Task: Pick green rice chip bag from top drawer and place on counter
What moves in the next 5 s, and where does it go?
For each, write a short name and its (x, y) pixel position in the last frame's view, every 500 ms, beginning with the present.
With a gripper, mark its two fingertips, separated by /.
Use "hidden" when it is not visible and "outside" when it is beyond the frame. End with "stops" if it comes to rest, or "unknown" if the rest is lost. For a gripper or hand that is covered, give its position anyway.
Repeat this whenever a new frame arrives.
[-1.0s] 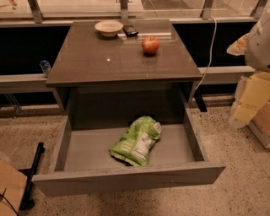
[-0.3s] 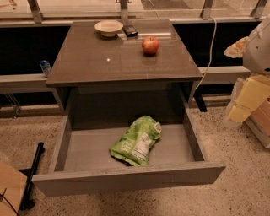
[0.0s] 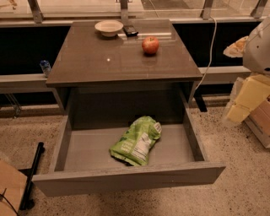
robot gripper: (227, 125)/(224, 53) (216, 127)/(221, 61) (182, 135)/(199, 78) (162, 139)/(184, 89) (159, 137)/(183, 88) (144, 144)/(170, 102) (132, 148)/(159, 114) (128, 147)/(154, 121) (126, 146)/(150, 124) (126, 143)/(145, 126) (128, 138)/(137, 131)

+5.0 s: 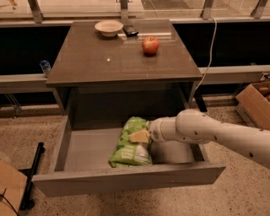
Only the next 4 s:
green rice chip bag: (132, 143) (137, 140) (142, 137) (148, 127) (157, 102) (166, 77) (166, 64) (162, 57) (158, 51)
robot gripper: (128, 138)/(137, 131) (134, 132)/(141, 126) (140, 126)/(145, 121) (147, 114)/(151, 110) (155, 89)/(158, 85) (162, 63)/(166, 60) (163, 50)/(167, 47) (161, 44)/(164, 41) (158, 37)/(161, 35)

